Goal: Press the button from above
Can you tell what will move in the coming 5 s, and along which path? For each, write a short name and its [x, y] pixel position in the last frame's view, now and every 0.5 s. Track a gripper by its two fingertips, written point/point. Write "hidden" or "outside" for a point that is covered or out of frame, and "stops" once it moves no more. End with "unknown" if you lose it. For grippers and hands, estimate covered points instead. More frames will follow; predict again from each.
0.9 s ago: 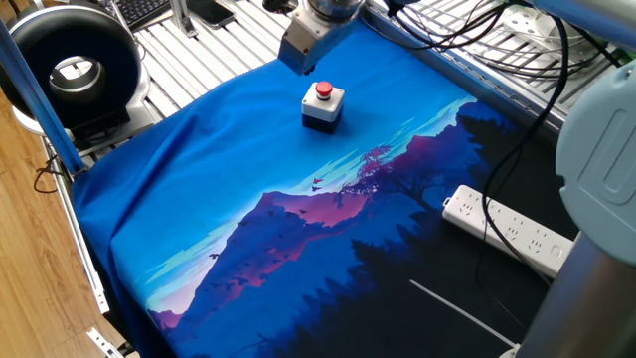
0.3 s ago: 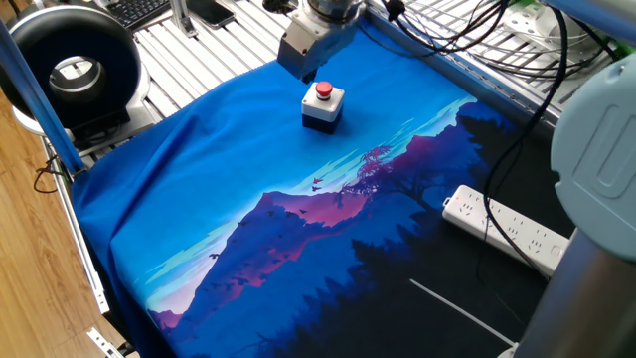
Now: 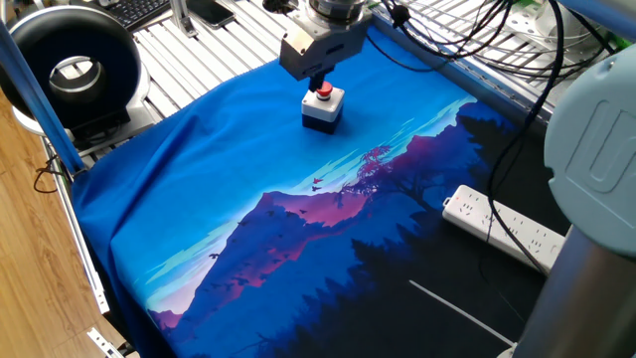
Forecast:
gripper: [314, 89]/[317, 88] [323, 91]/[327, 90] [325, 85]/[328, 84] [323, 82]/[326, 81] [328, 79]/[331, 78] [326, 78]/[329, 76] [319, 77]/[322, 76] [314, 80]/[317, 79] [316, 81]/[319, 80] [316, 85]/[319, 84] [317, 87]/[319, 86]

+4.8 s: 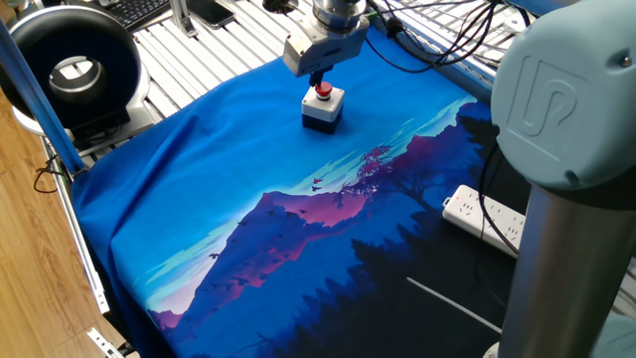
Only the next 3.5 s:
grey box with red button: [323, 108] [323, 108] [334, 115] [346, 122] stops
gripper: [316, 86]/[319, 85] [319, 86]/[322, 85] [317, 88]/[320, 87] [319, 89]/[321, 88] [325, 72]/[328, 71] [325, 66]/[328, 65] [326, 75]/[329, 74] [333, 84]/[336, 83]

